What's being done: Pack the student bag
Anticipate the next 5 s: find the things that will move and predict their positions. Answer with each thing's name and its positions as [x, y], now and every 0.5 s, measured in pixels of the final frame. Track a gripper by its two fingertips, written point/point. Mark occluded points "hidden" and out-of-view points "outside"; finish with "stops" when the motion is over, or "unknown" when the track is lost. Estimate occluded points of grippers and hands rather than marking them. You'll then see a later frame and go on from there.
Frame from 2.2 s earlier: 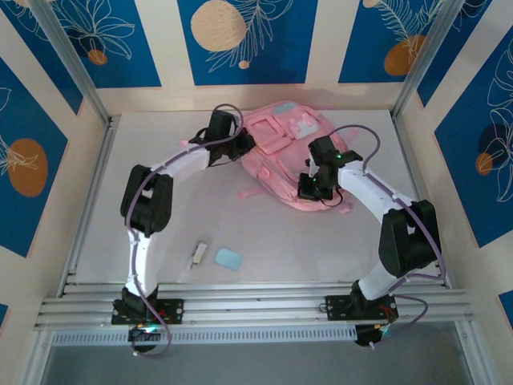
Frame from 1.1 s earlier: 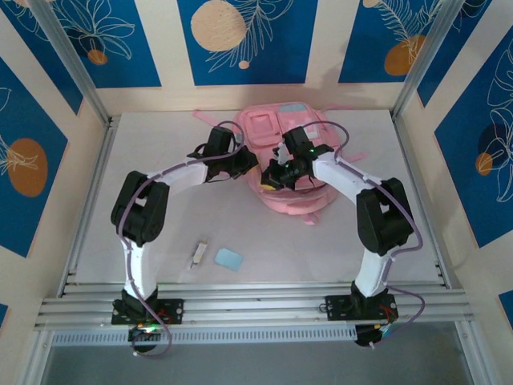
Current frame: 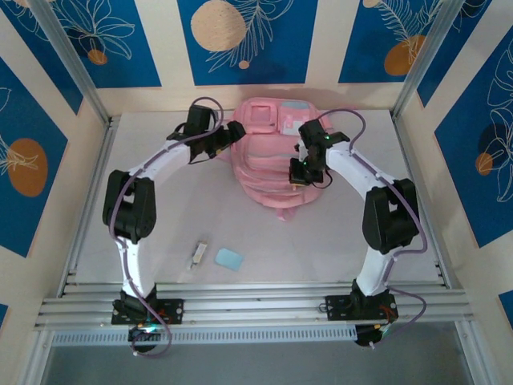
robot's left gripper: [227, 147]/[245, 134] [227, 175]/[246, 160] [242, 170]/[242, 170] [243, 169]/[244, 169] [246, 165]/[247, 165] [240, 162]/[240, 162] stops
robot's right gripper: [293, 183]/[294, 183] [263, 173]/[263, 174] [278, 190]/[278, 190] [315, 172]/[316, 172] [318, 164]/[319, 164] [317, 160]/[317, 160] [319, 154]/[319, 154] [318, 153]/[318, 152] [298, 153]/[312, 153] [276, 156]/[293, 161] [256, 181]/[272, 187]

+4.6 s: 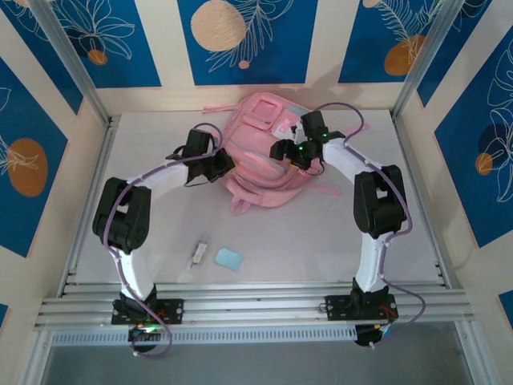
robot's left gripper: [235, 166]/[235, 166] [239, 164]/[239, 164] [239, 164]/[239, 164] [237, 164]/[238, 164] [238, 165]/[239, 165] [238, 165]/[239, 164] [239, 163]/[239, 163] [230, 163]/[243, 158] [242, 168]/[258, 169] [259, 177]/[274, 180] [262, 177]/[271, 179]
robot's right gripper: [271, 157]/[288, 163] [255, 182]/[271, 187] [279, 155]/[296, 162] [262, 165]/[279, 171] [276, 164]/[293, 171] [271, 165]/[287, 172] [255, 174]/[269, 183] [282, 159]/[293, 165] [284, 165]/[290, 169] [281, 159]/[281, 160] [278, 157]/[278, 158]

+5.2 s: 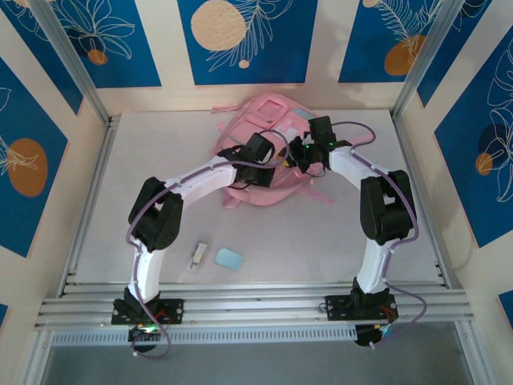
pink backpack: [270, 149] [276, 152] [281, 156] [285, 159] [289, 161] [288, 160] [284, 156] stops
robot's left gripper: [266, 179]/[266, 179] [247, 173]/[247, 173] [257, 177]/[257, 177] [282, 175]/[282, 175] [282, 182]/[282, 182] [283, 185]/[283, 185] [269, 182]/[269, 182] [243, 160]/[248, 163] [212, 162]/[238, 162] [186, 171]/[208, 160] [185, 170]/[207, 157]
robot's right gripper: [278, 157]/[278, 158] [291, 159]/[292, 160] [305, 148]/[312, 154] [311, 157]/[321, 169] [299, 169]/[309, 183] [294, 174]/[300, 191] [296, 182]/[296, 183] [294, 177]/[294, 178] [267, 183]/[284, 190] [232, 249]/[249, 235] [224, 268]/[237, 247]

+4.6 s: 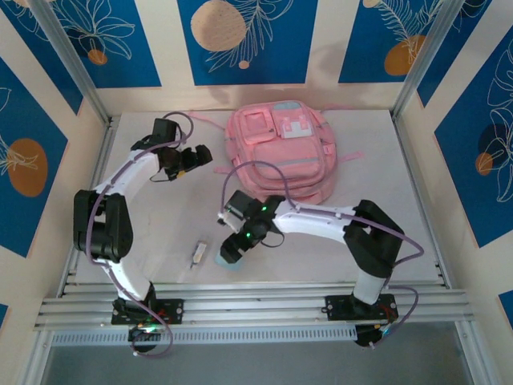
light blue eraser: [228, 259] [228, 259] [228, 259] [237, 253] [281, 221] [325, 188] [341, 177] [336, 179] [333, 180] [334, 179] [324, 177]
robot's left gripper: [185, 171]/[208, 160] [186, 168]/[208, 156] [188, 166]/[209, 152] [189, 166]/[209, 153] [219, 148]/[242, 145] [271, 160]/[289, 176] [273, 171]/[285, 189] [280, 175]/[281, 175] [272, 173]/[280, 182] [275, 177]/[275, 177] [278, 163]/[278, 163]
robot's right gripper: [228, 256]/[245, 240] [226, 268]/[238, 246] [228, 265]/[236, 248] [232, 254]/[238, 245] [261, 196]/[272, 193] [327, 170]/[336, 176] [339, 168]/[345, 175] [335, 173]/[339, 178] [330, 173]/[334, 177] stops

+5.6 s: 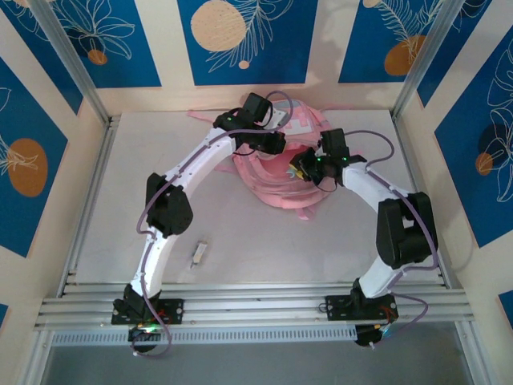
light blue eraser: [295, 171] [288, 163] [283, 161] hidden hidden hidden hidden hidden hidden hidden hidden
small white and gray stationery case: [198, 254] [198, 254] [198, 254] [198, 254] [198, 254] [198, 254] [198, 255] [198, 256] hidden [256, 192] [274, 185]
robot's left gripper: [283, 147]/[283, 147] [284, 144]/[284, 144] [281, 145]/[281, 145] [269, 149]/[280, 152] [216, 185]/[242, 193] [182, 246]/[210, 252] [188, 257]/[209, 261] [196, 253]/[206, 256] [241, 196]/[251, 199] [252, 196]/[261, 197] [246, 189]/[271, 195]
robot's right gripper: [291, 165]/[295, 170] [286, 151]/[295, 165] [280, 150]/[285, 158] [286, 153]/[304, 169] [296, 167]/[316, 184] [290, 172]/[311, 188] [292, 177]/[313, 193] [293, 175]/[313, 191] [276, 166]/[288, 177] [258, 170]/[266, 176] [265, 170]/[267, 172]

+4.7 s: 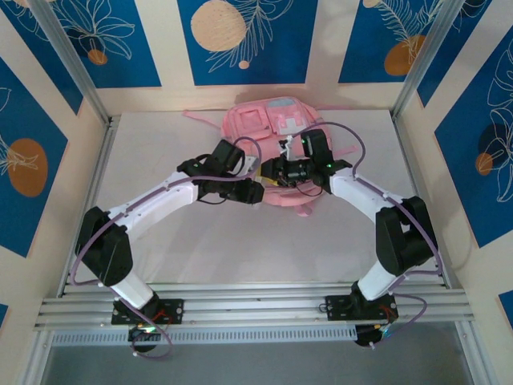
pink backpack: [277, 151] [277, 151] [277, 151] [278, 152] [279, 153] [284, 162] [286, 164] [287, 164] [288, 164] stops
light blue eraser: hidden hidden hidden hidden [290, 164] [297, 170] [298, 172] [298, 172] hidden hidden hidden
small white and gray stationery case: [257, 190] [285, 181] [330, 179] [321, 177] [312, 175] [299, 171] hidden hidden hidden hidden hidden
robot's left gripper: [252, 195]/[262, 197] [246, 180]/[271, 188] [267, 164]/[287, 181] [270, 164]/[281, 178] [283, 166]/[283, 166] [295, 163]/[295, 163] [295, 161]/[295, 161] [292, 160]/[305, 160] [254, 156]/[268, 152] [250, 160]/[264, 157] [253, 173]/[262, 173]
robot's right gripper: [257, 173]/[261, 176] [289, 166]/[291, 168] [341, 167]/[343, 170] [342, 166]/[343, 170] [326, 165]/[327, 168] [313, 159]/[314, 163] [294, 155]/[298, 167] [308, 164]/[317, 176] [282, 188]/[295, 197] [261, 182]/[271, 192] [289, 165]/[298, 177]

